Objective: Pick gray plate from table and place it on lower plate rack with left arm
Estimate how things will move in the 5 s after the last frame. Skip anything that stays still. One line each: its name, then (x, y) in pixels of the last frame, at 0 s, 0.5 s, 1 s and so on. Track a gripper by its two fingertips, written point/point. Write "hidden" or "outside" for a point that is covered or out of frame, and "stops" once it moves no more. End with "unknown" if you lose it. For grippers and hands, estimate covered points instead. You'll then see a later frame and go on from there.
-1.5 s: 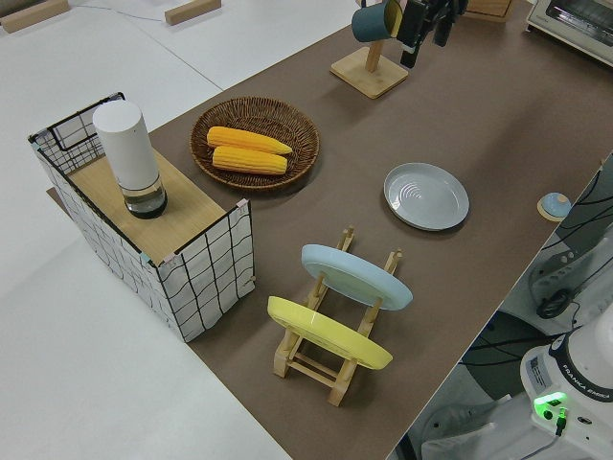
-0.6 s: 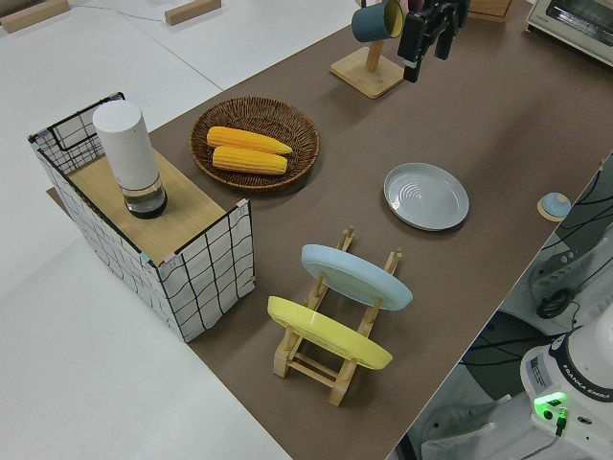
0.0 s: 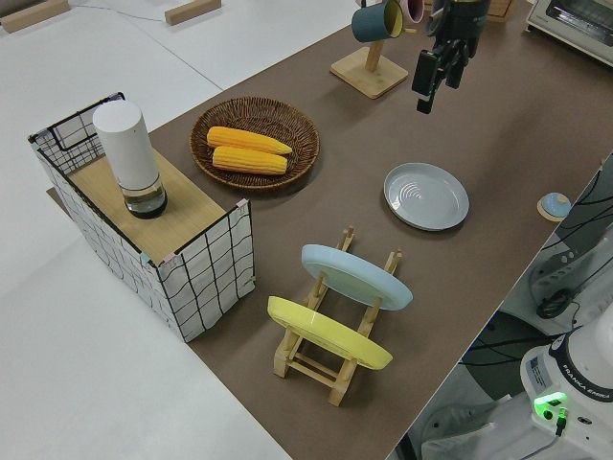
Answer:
gray plate: (426, 196) (426, 196) (426, 196) (426, 196) (426, 196) (426, 196) (426, 195) (425, 187) (425, 179) (428, 162) (437, 134)
black robot gripper: (423, 111)/(452, 86) (417, 145)/(445, 120) (412, 179)/(437, 154) (406, 211)/(430, 186) (405, 219)/(424, 196) (404, 226)/(419, 207) (403, 231)/(413, 215) (404, 215)/(411, 203) (405, 198)/(409, 191) (409, 176)/(412, 171) (416, 148)/(419, 142)

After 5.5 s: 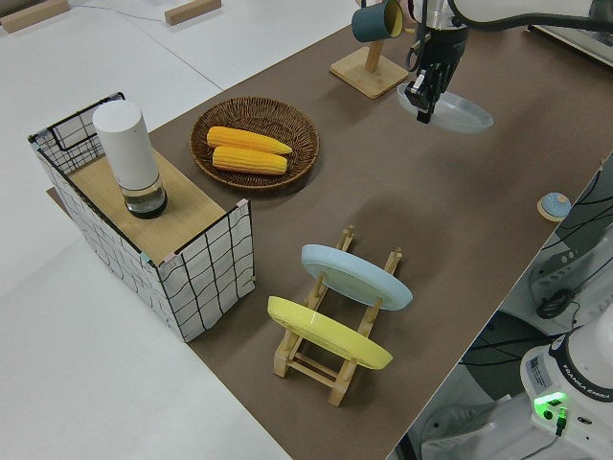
gray plate: (445, 108) (428, 130) (419, 150) (410, 170) (400, 191) (391, 210) (385, 226) (382, 236) (379, 234) stops
black robot gripper: (423, 121)/(426, 115) (409, 129)/(413, 123) (401, 141)/(405, 136) (394, 154)/(397, 149) (387, 167)/(390, 162) (379, 187)/(382, 182) (373, 204)/(376, 199) (371, 217)/(375, 213) (369, 207)/(380, 211) (373, 184)/(389, 186) (385, 145)/(404, 133)

